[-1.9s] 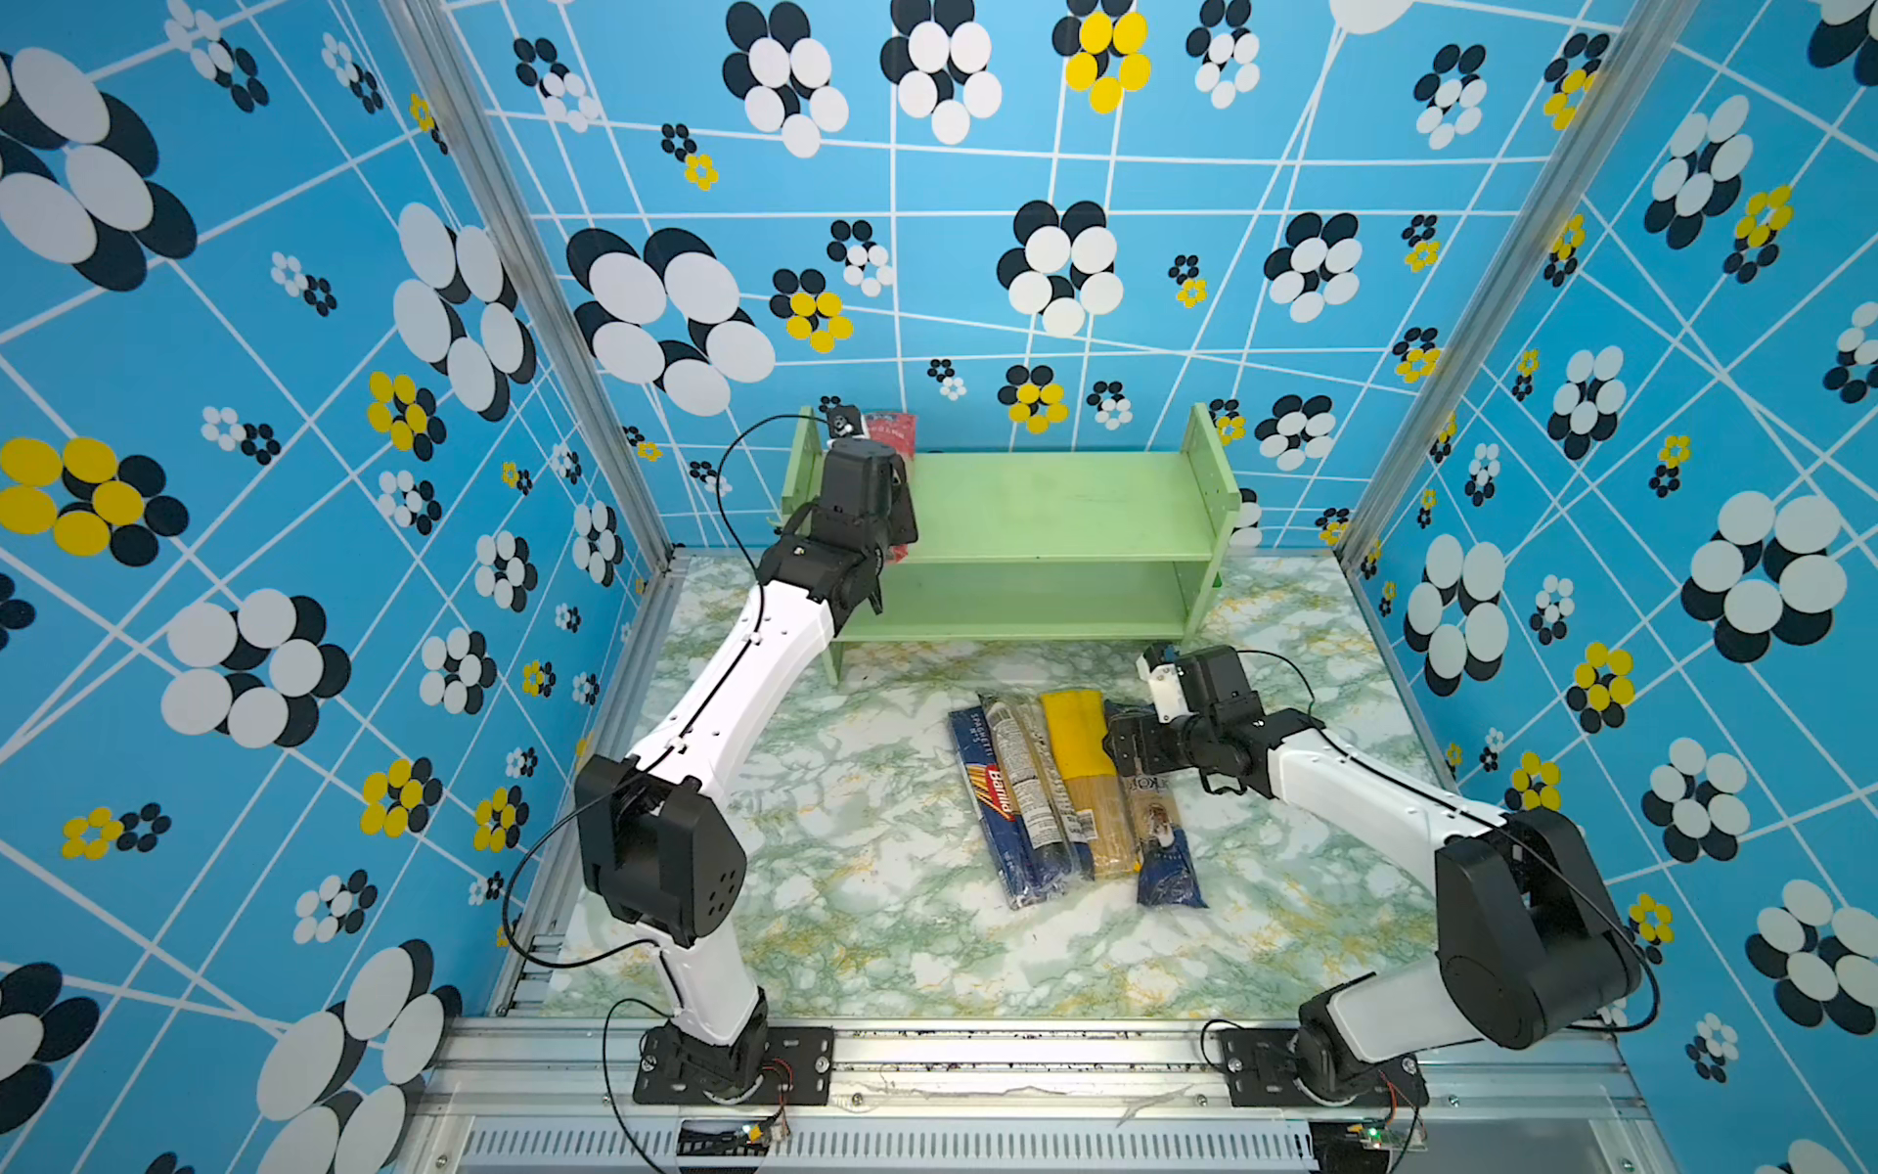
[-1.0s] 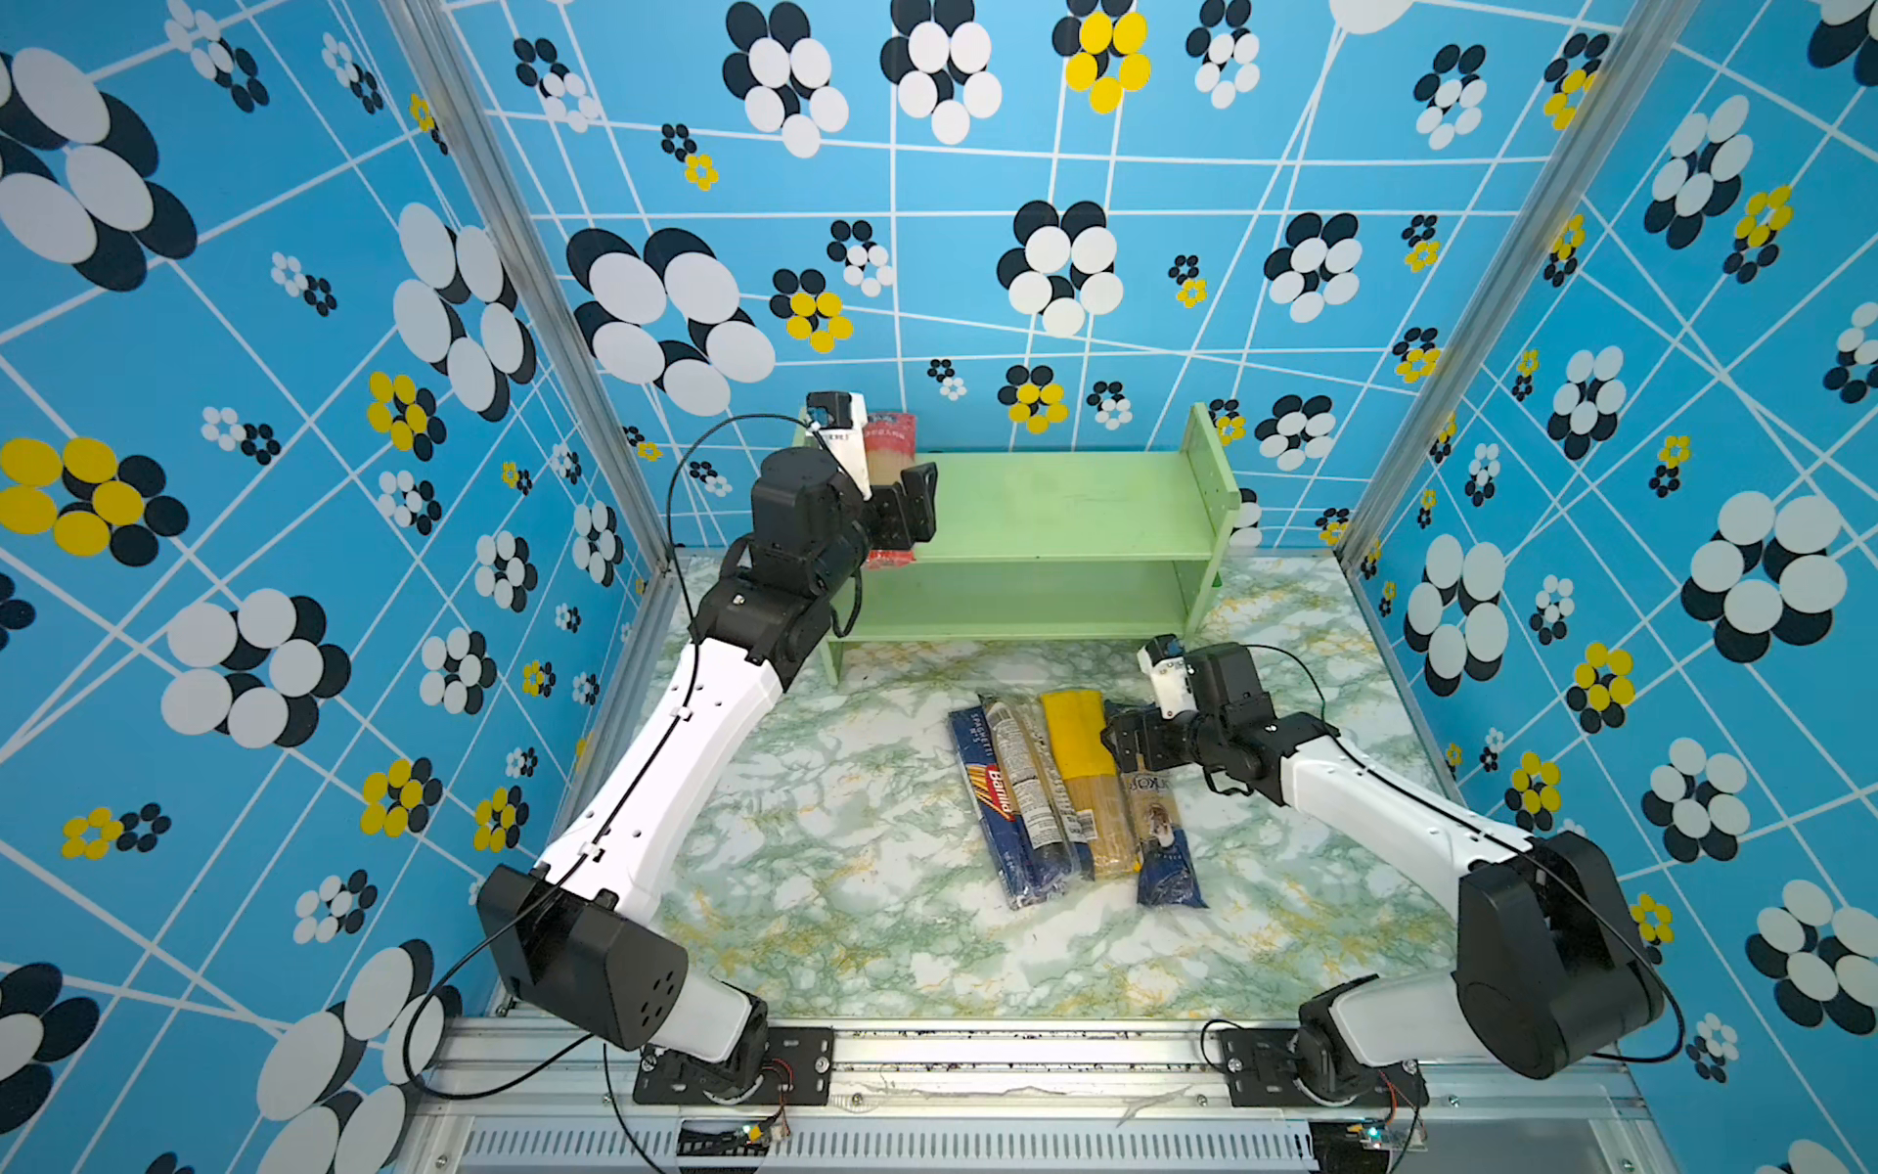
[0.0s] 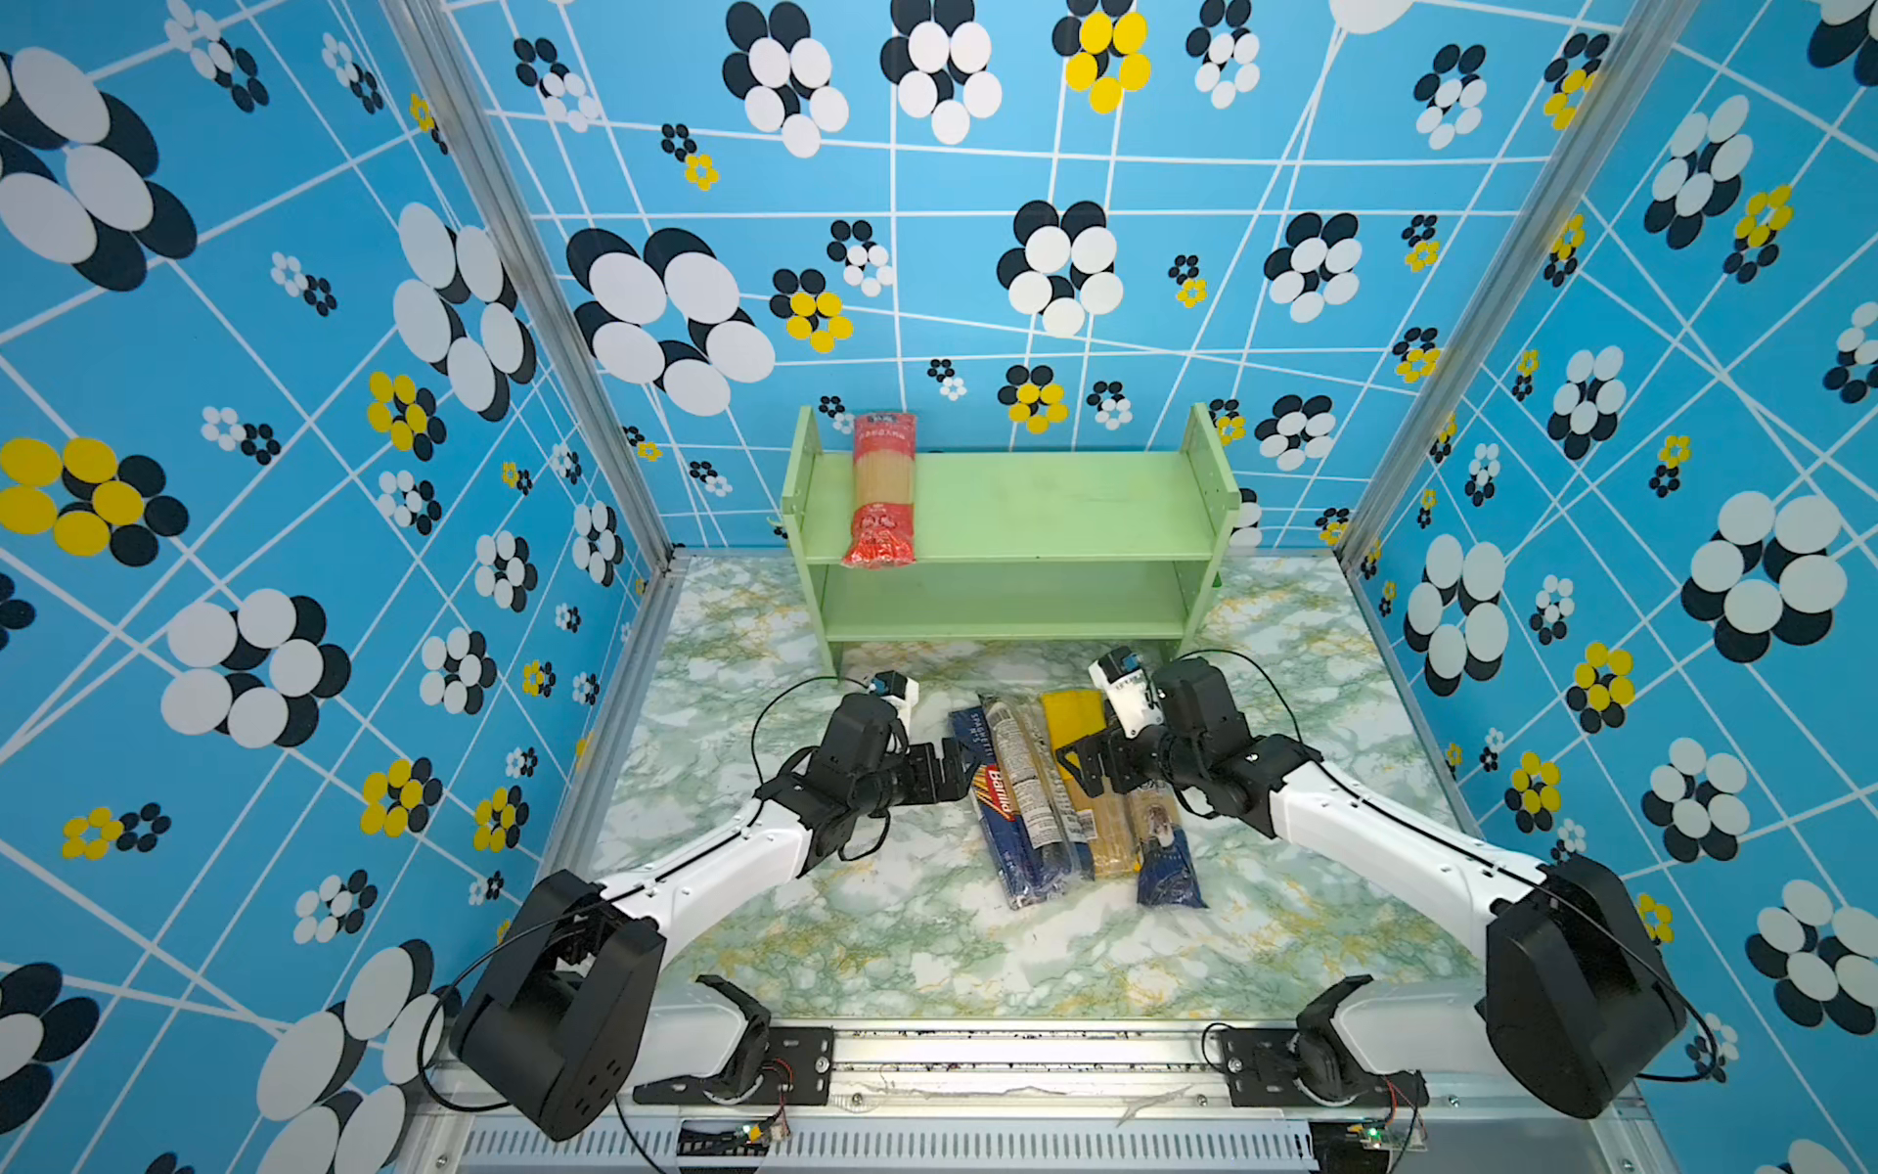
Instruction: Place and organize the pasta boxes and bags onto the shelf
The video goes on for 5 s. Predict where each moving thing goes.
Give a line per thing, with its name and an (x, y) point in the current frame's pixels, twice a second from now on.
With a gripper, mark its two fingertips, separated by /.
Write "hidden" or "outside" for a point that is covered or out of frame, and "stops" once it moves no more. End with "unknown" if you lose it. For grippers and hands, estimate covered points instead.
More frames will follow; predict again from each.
clear spaghetti bag with white label: (1036, 792) (1036, 792) (1046, 787) (1064, 788) (1072, 793) (1079, 799) (1059, 801) stops
yellow spaghetti bag: (1092, 781) (1092, 781) (1099, 780) (1115, 778) (1127, 778) stops
navy and clear spaghetti bag: (1153, 804) (1153, 804) (1155, 804) (1177, 800) (1192, 796) stops
robot's left gripper: (920, 765)/(979, 759) (886, 767)/(947, 755) (869, 784)/(930, 768) (870, 789)/(931, 773) (872, 792)/(933, 775) (872, 791)/(933, 774) (872, 807)/(932, 791) (910, 849)/(978, 845) (926, 844)/(999, 838) stops
robot's right gripper: (1057, 756)/(1113, 728) (1009, 798)/(1063, 763) (1027, 778)/(1089, 747) (1066, 786)/(1131, 759) (1058, 802)/(1120, 772) (1036, 807)/(1097, 775) (1009, 805)/(1068, 772) (1016, 798)/(1075, 761) (1041, 763)/(1104, 730) (1061, 769)/(1126, 739) (1068, 771)/(1132, 742)

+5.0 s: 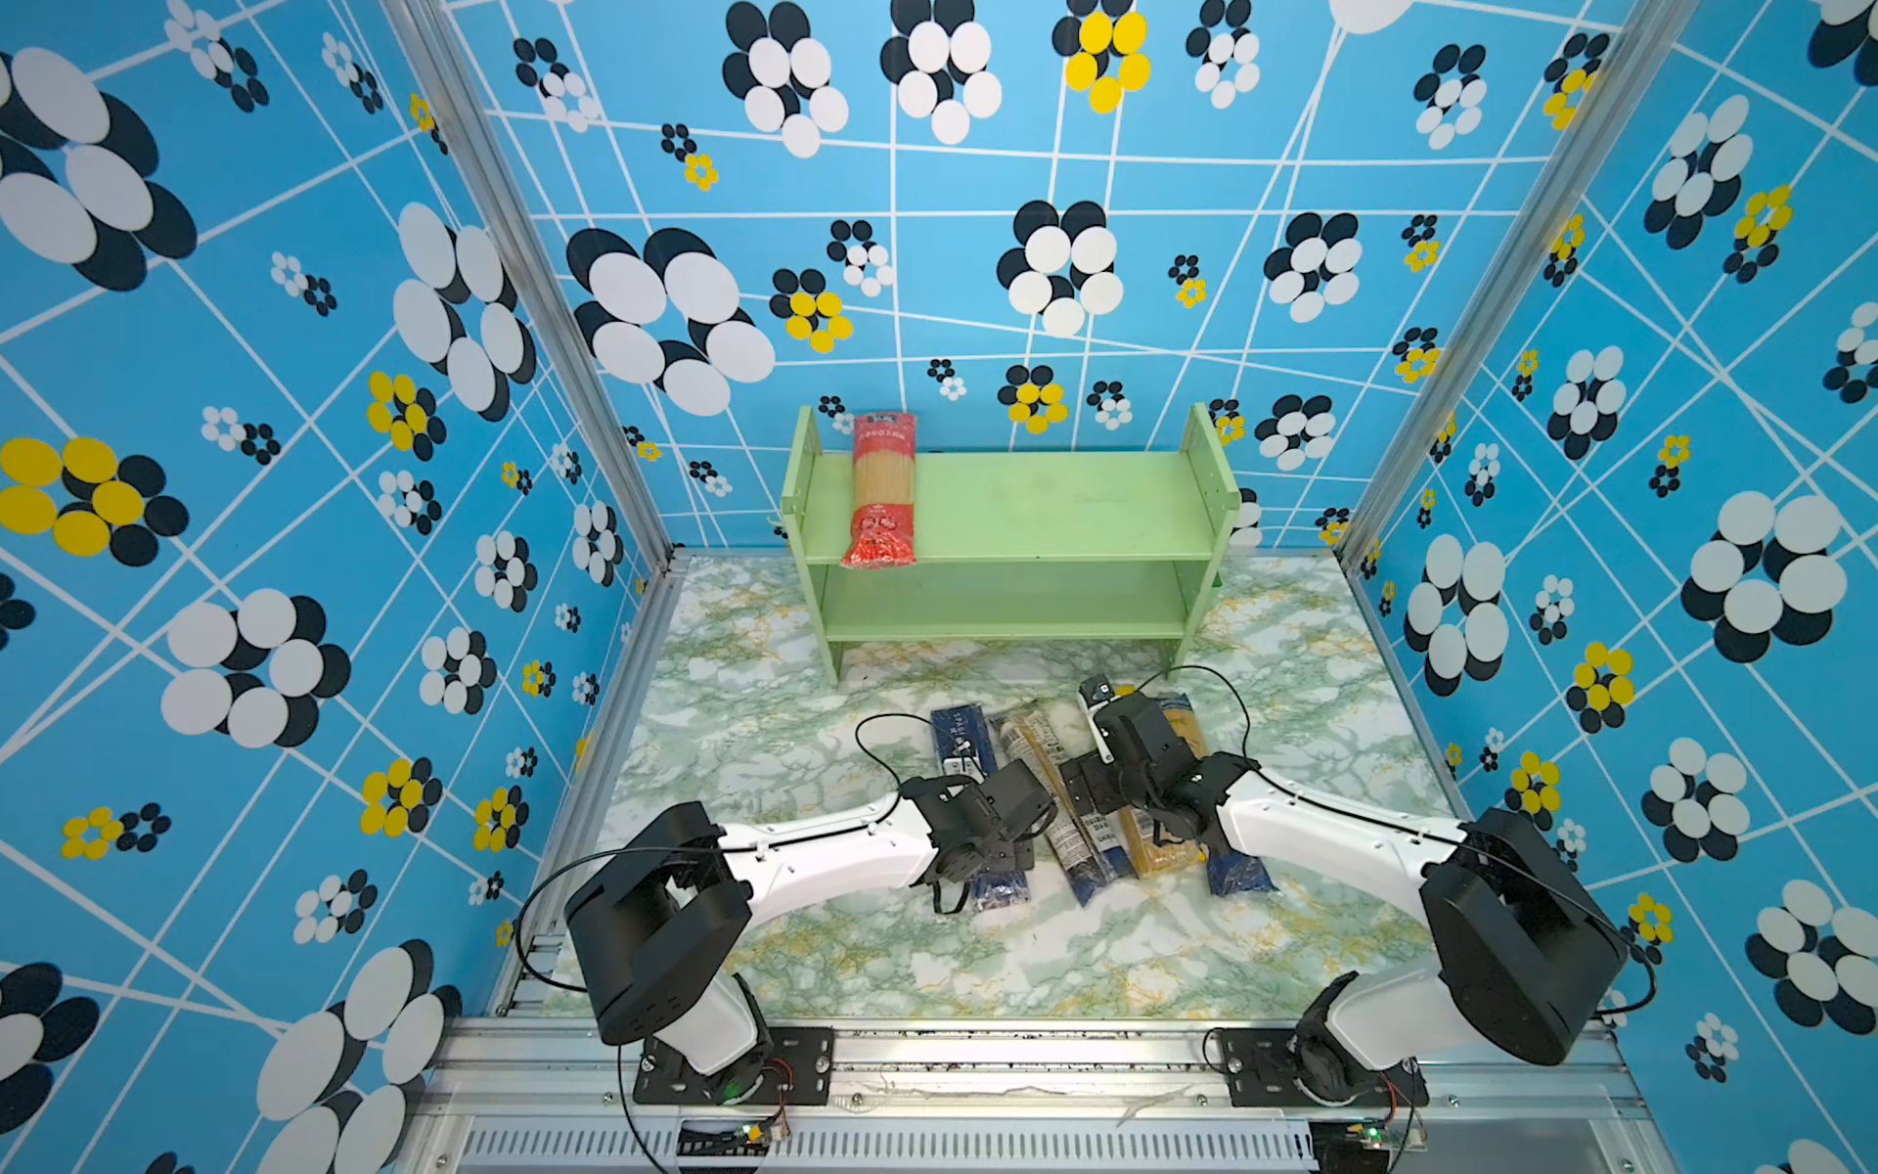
robot's left gripper: (937, 843)/(1013, 838) (946, 842)/(1021, 840) (941, 848)/(1015, 846) (937, 850)/(1011, 849) (932, 850)/(1005, 853) (912, 853)/(986, 856) stops

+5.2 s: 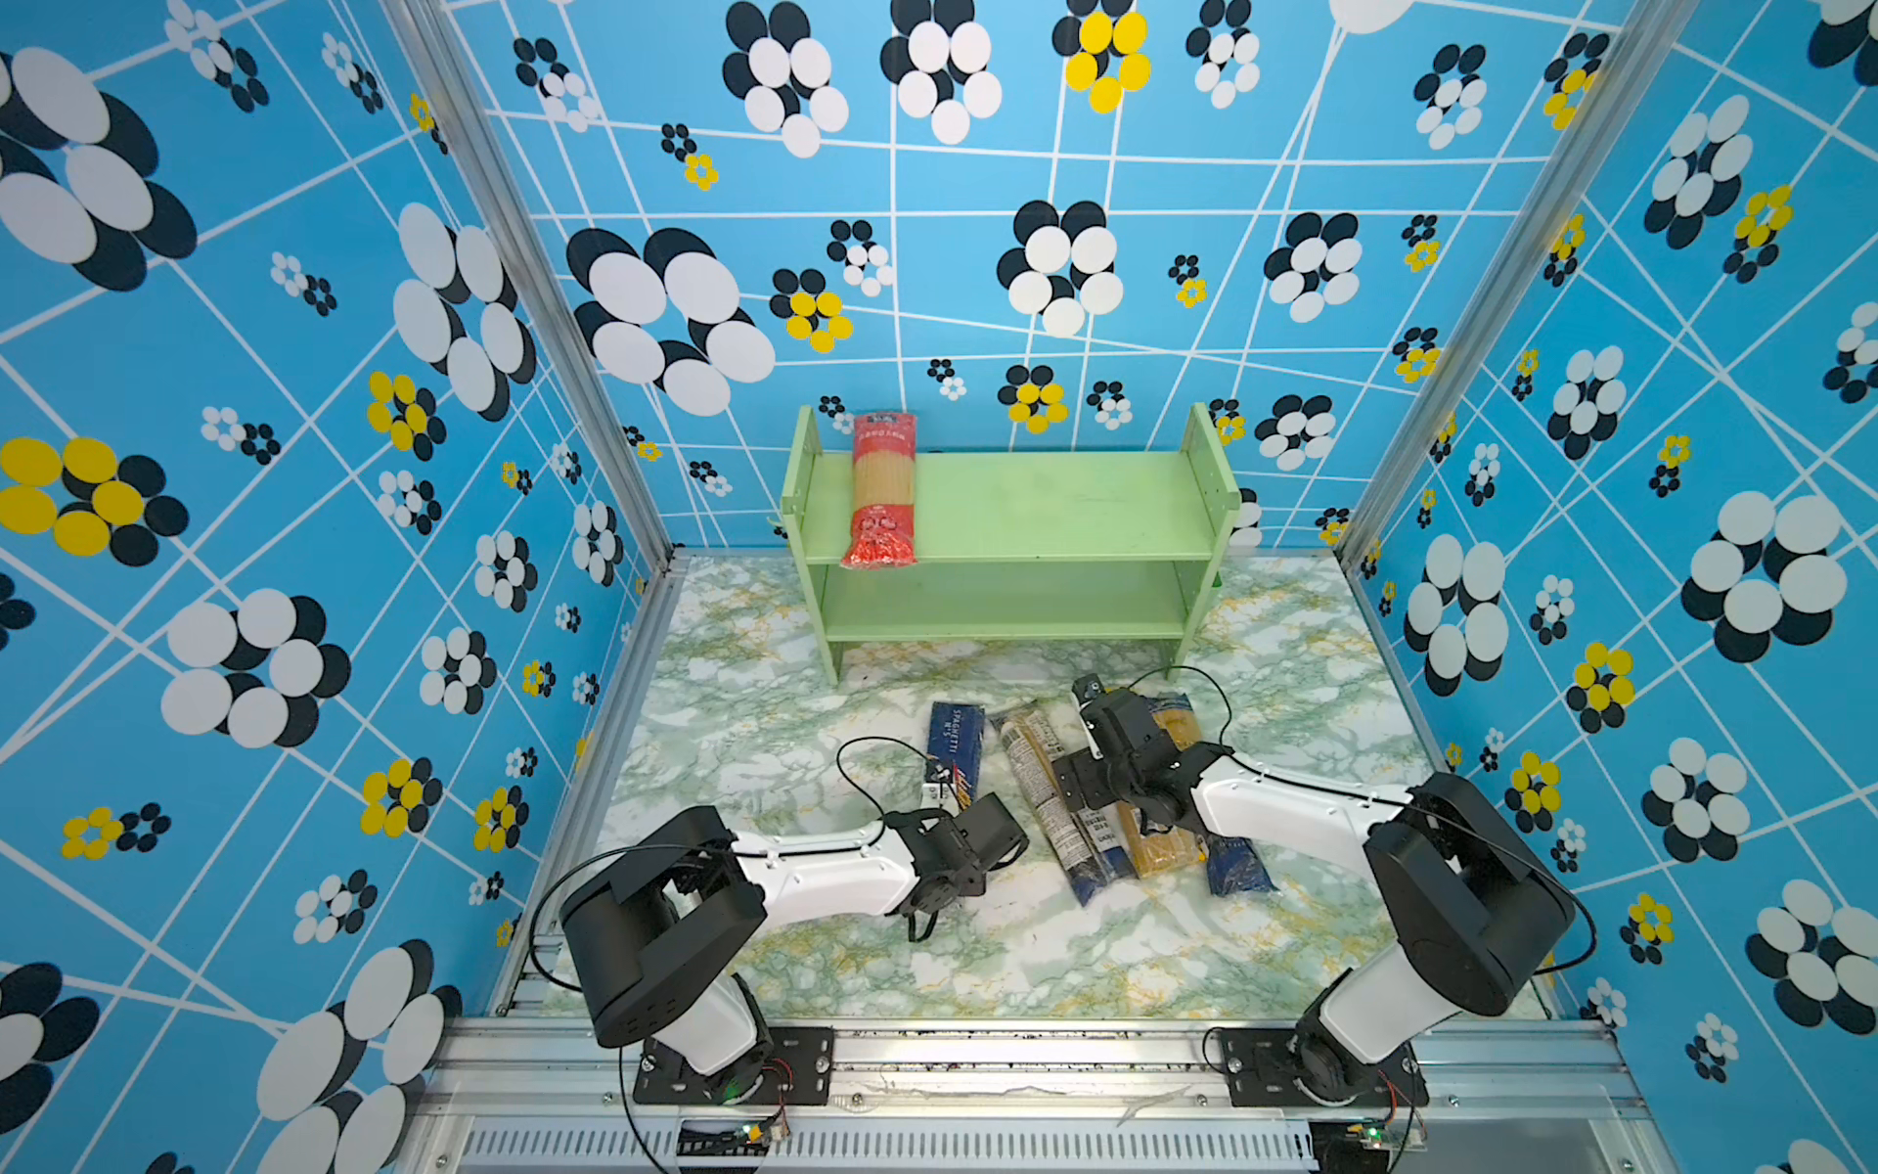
blue Barilla spaghetti bag: (948, 801) (945, 801) (937, 799) (928, 796) (936, 779) (955, 755) (968, 700) (979, 633) (991, 551) (1006, 435) (1001, 437)
robot's left gripper: (917, 856)/(965, 857) (926, 854)/(958, 855) (920, 850)/(950, 851) (910, 853)/(939, 853) (913, 832)/(943, 832) (930, 815)/(959, 815) (940, 775)/(968, 776) (944, 702)/(973, 704) (972, 617)/(1001, 616) (996, 490)/(1027, 486) (988, 500)/(1019, 497)

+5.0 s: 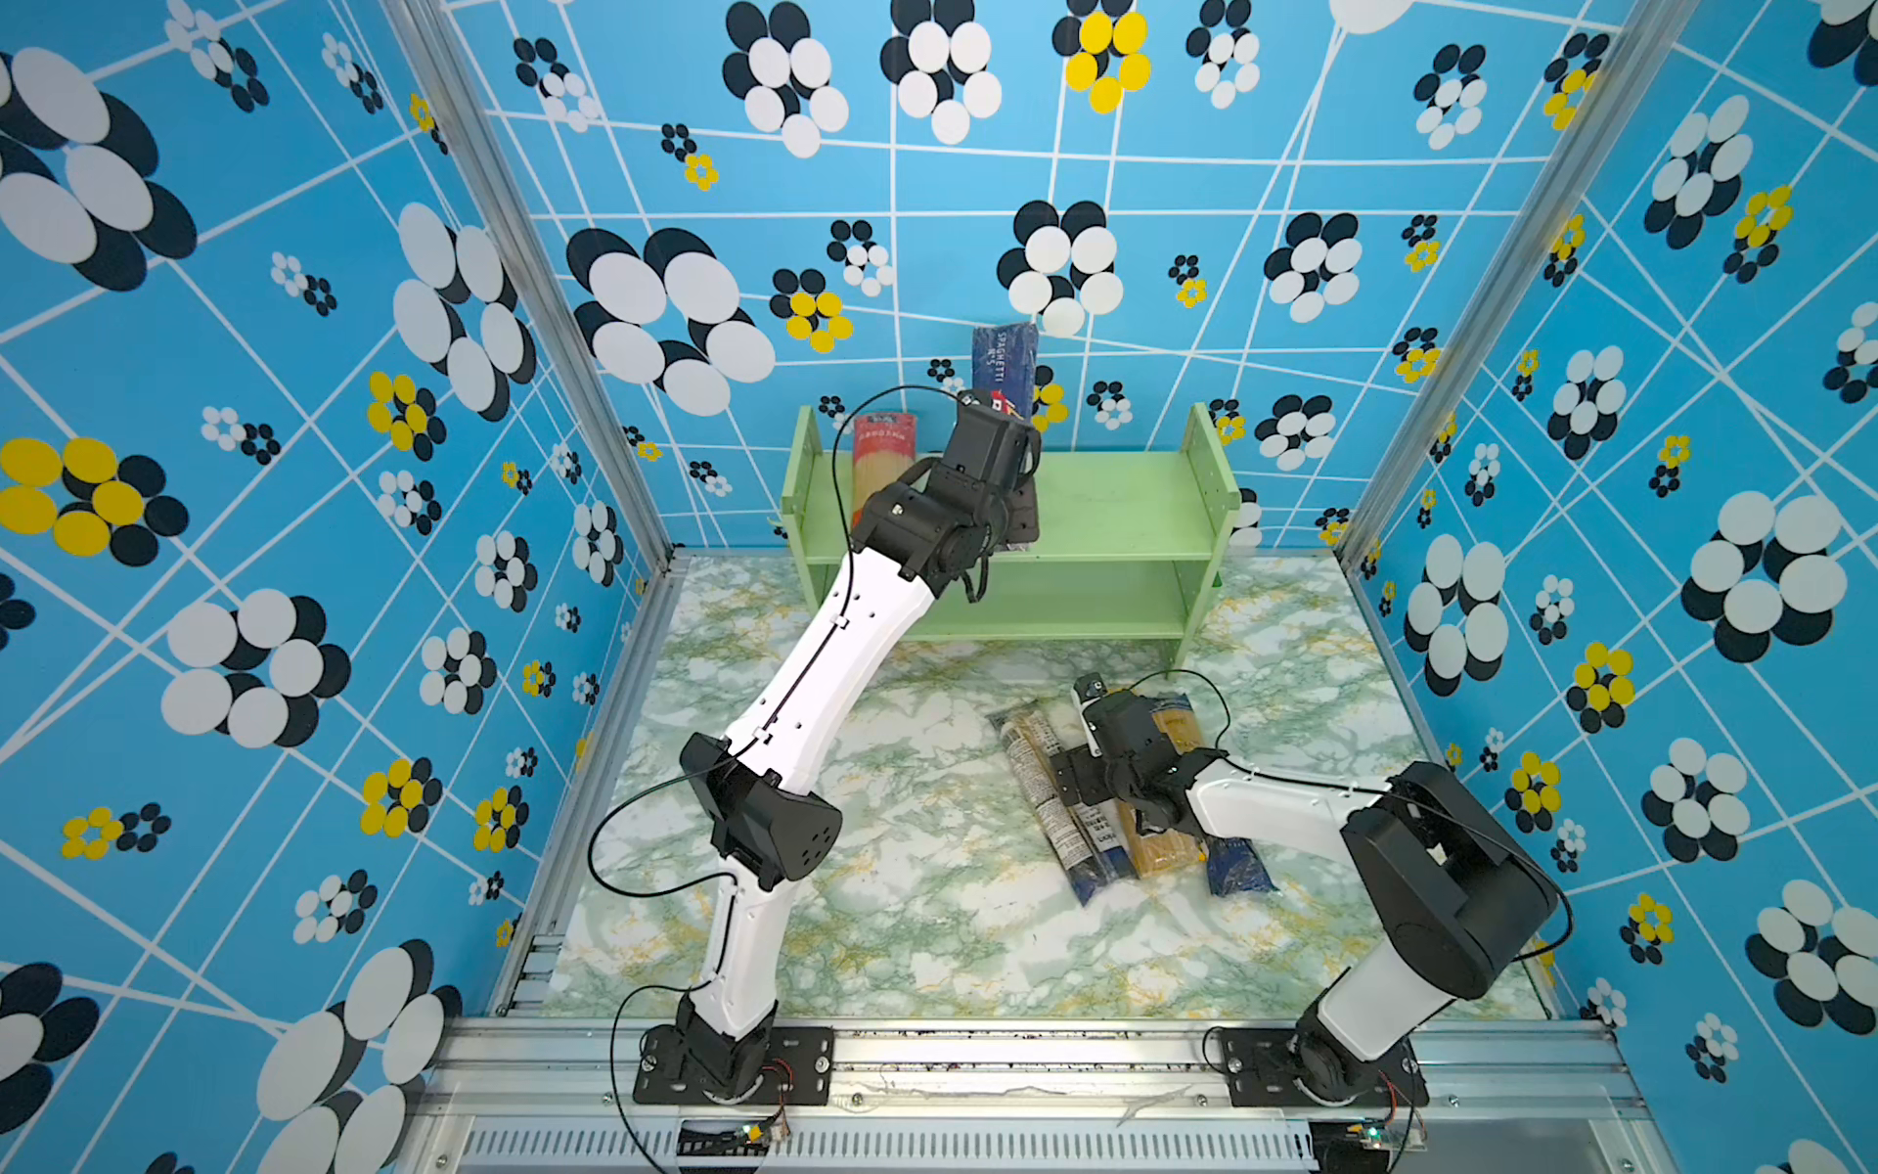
blue Barilla spaghetti bag: (1001, 437) (1001, 448) (1001, 462) (995, 467) (996, 467) (998, 467) (998, 471) (998, 477) (996, 484) stops

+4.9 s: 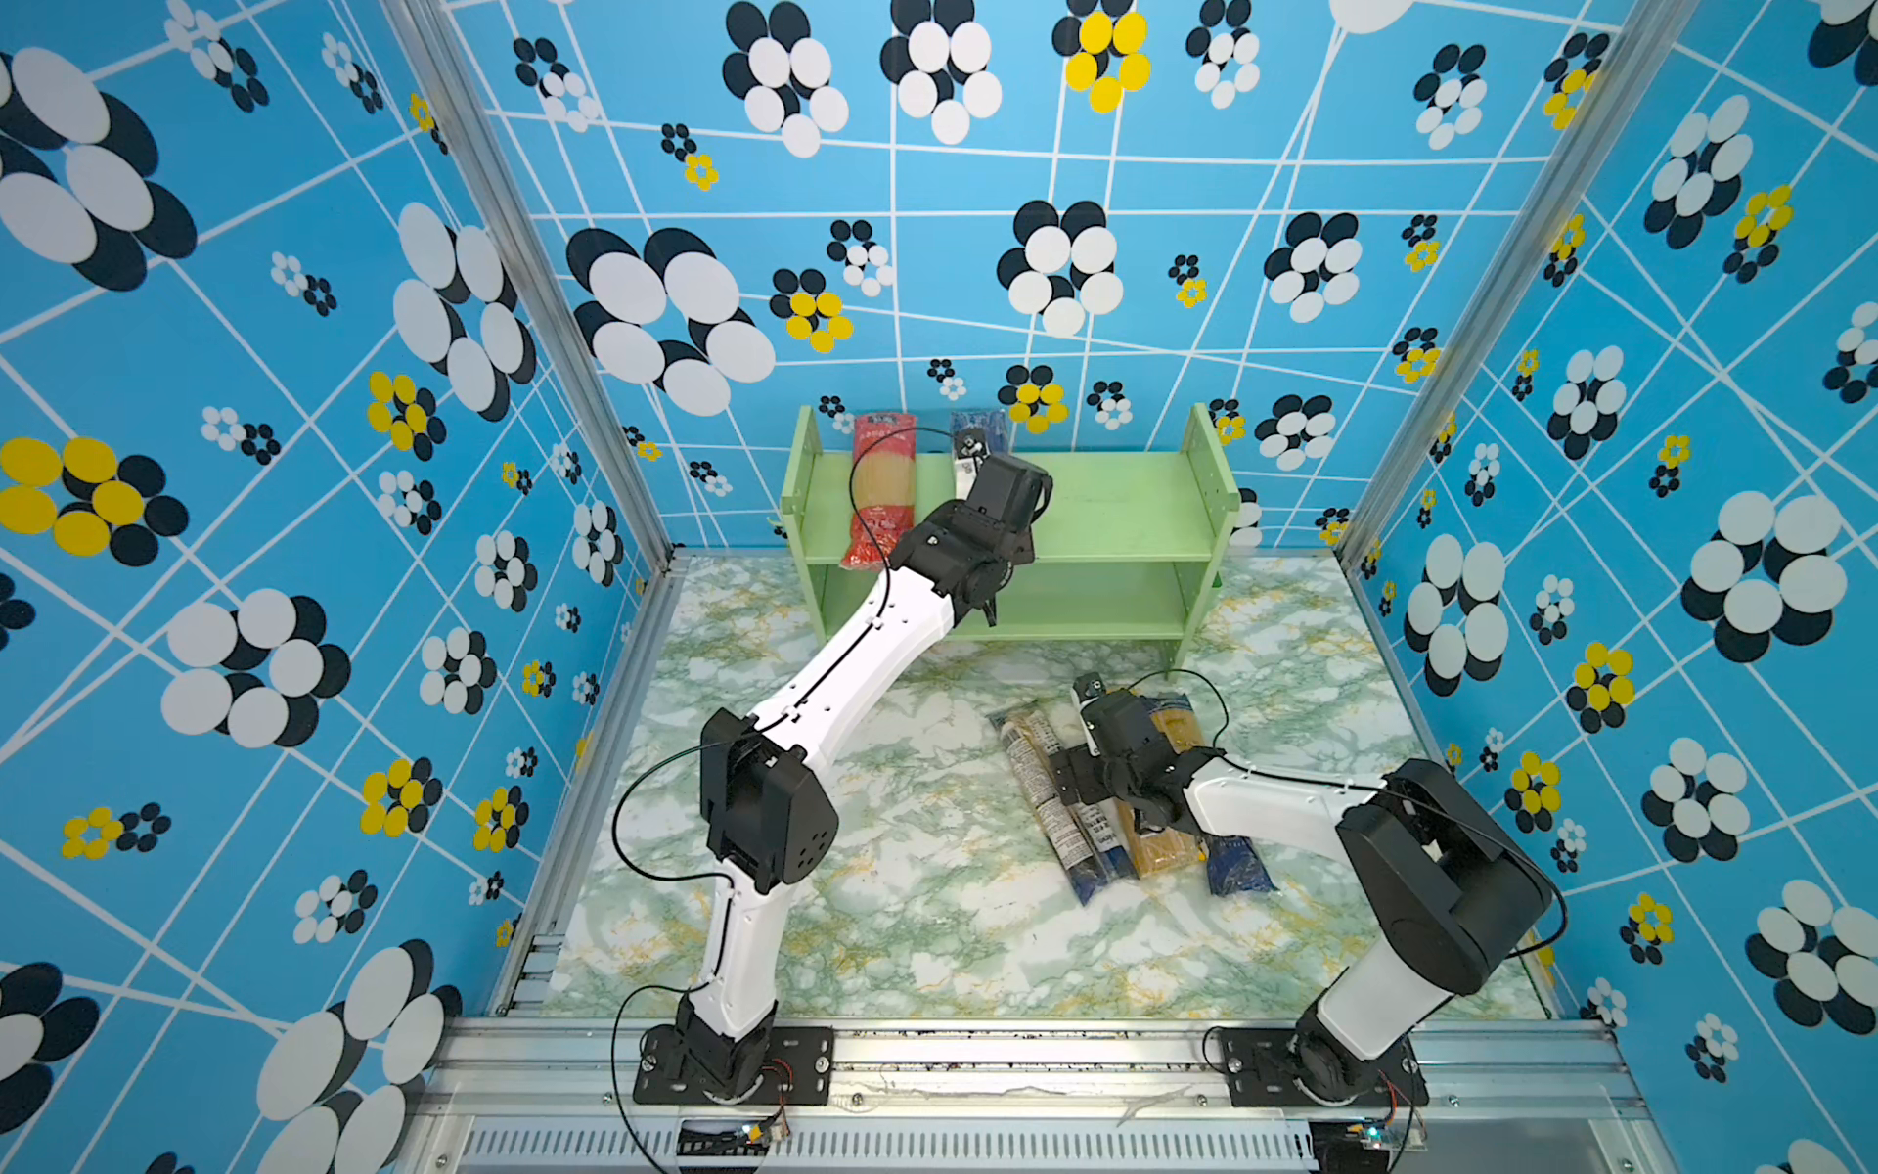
robot's left gripper: (965, 525)/(1006, 518) (964, 526)/(1007, 520) (959, 526)/(1018, 521) (949, 524)/(1025, 518) (937, 502)/(1022, 501) (906, 637)/(988, 641) (877, 743)/(953, 741) stops
robot's right gripper: (1057, 765)/(1121, 743) (1057, 765)/(1121, 743) (1057, 765)/(1121, 743) (1060, 765)/(1124, 743) (1074, 771)/(1138, 745) (1080, 777)/(1145, 751) (1064, 784)/(1129, 757) (1047, 785)/(1112, 758) (1024, 799)/(1085, 768) (1034, 847)/(1092, 816) (1024, 849)/(1080, 817)

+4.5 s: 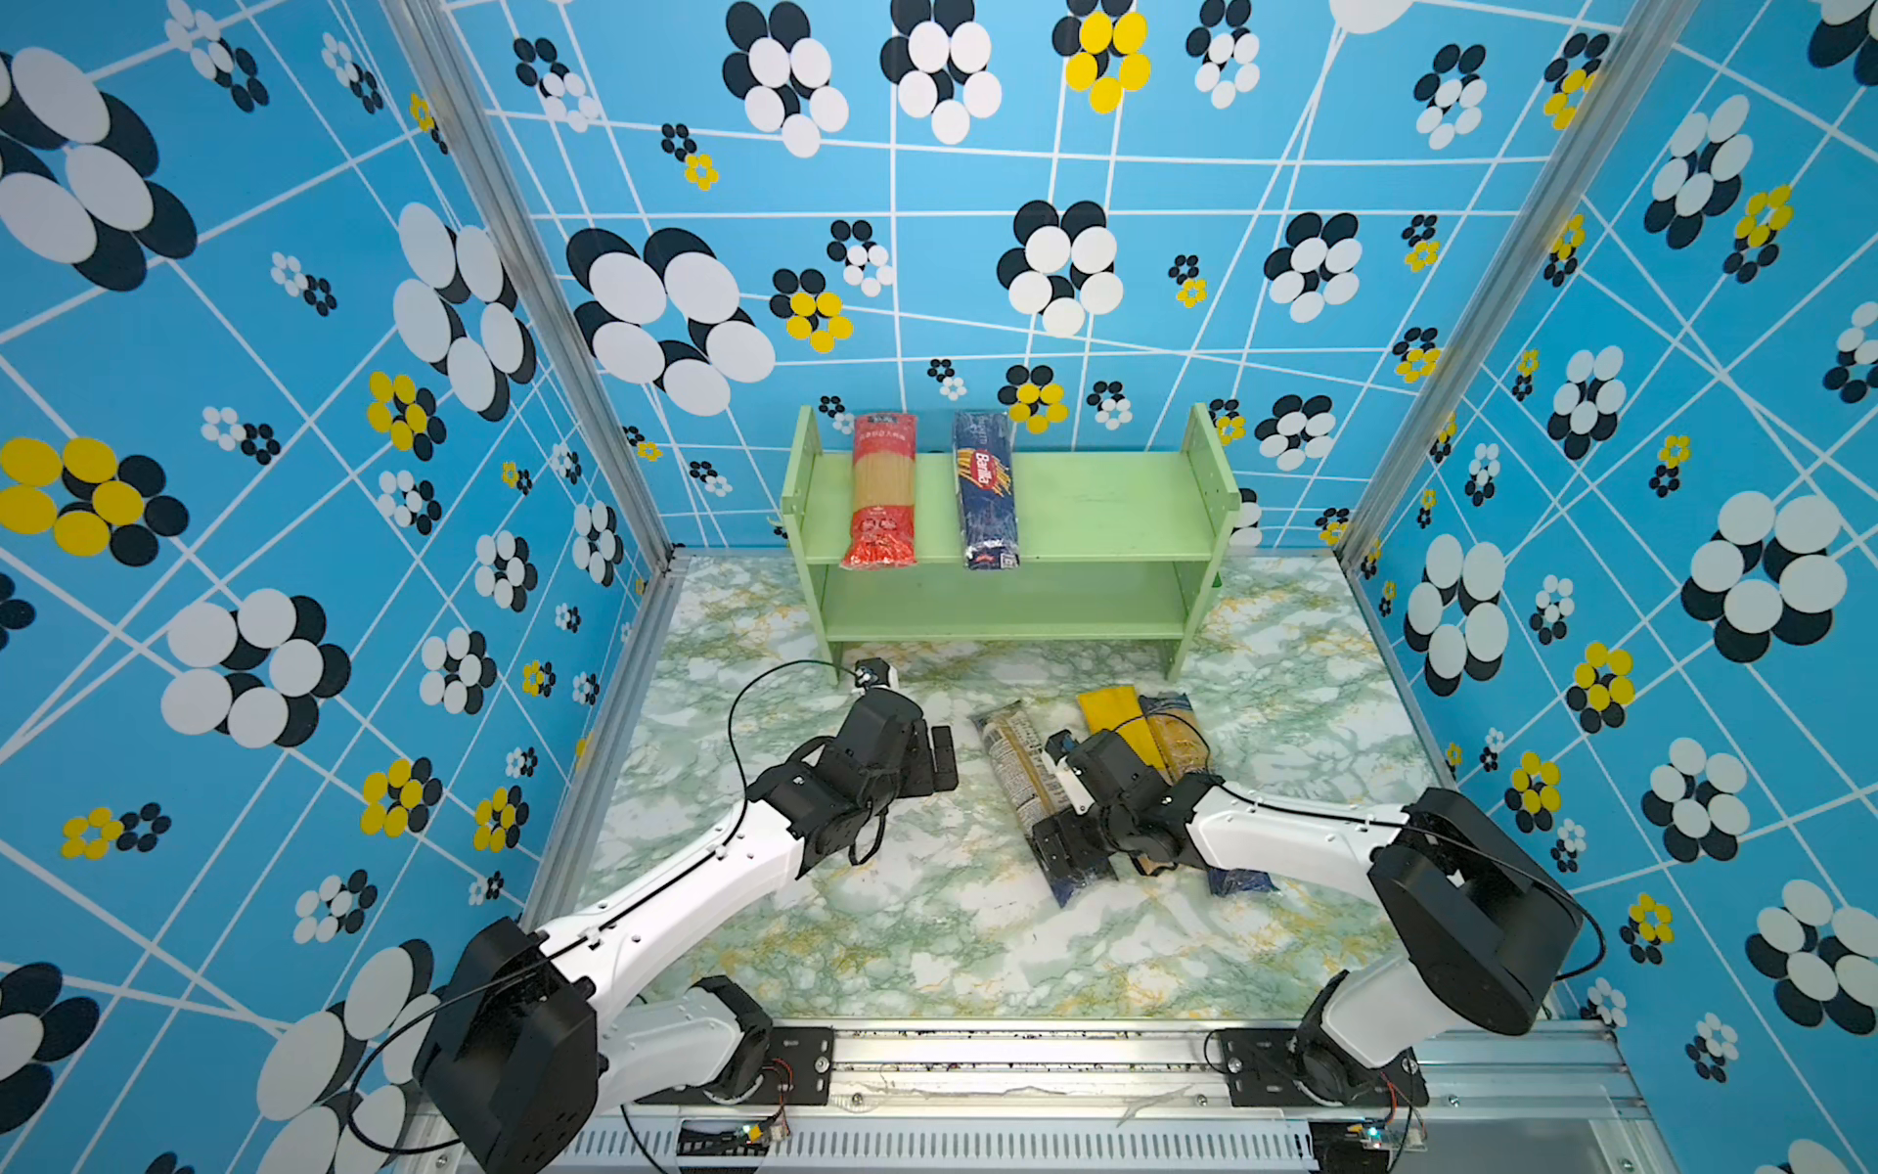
clear spaghetti bag with white label: (1042, 801) (1042, 800) (1042, 799) (1042, 798) (1039, 795) (1040, 792) (1047, 788) (1060, 782) (1082, 771) (1108, 748) (1147, 704)
robot's right gripper: (1034, 847)/(1092, 816) (1024, 849)/(1080, 817) (1024, 846)/(1076, 816) (1035, 839)/(1069, 821) (1039, 832)/(1063, 819) (1042, 829)/(1063, 817) (1046, 821)/(1067, 811) (1059, 807)/(1080, 797) (1078, 799)/(1100, 791) (1106, 776)/(1129, 769) (1146, 747)/(1170, 740)

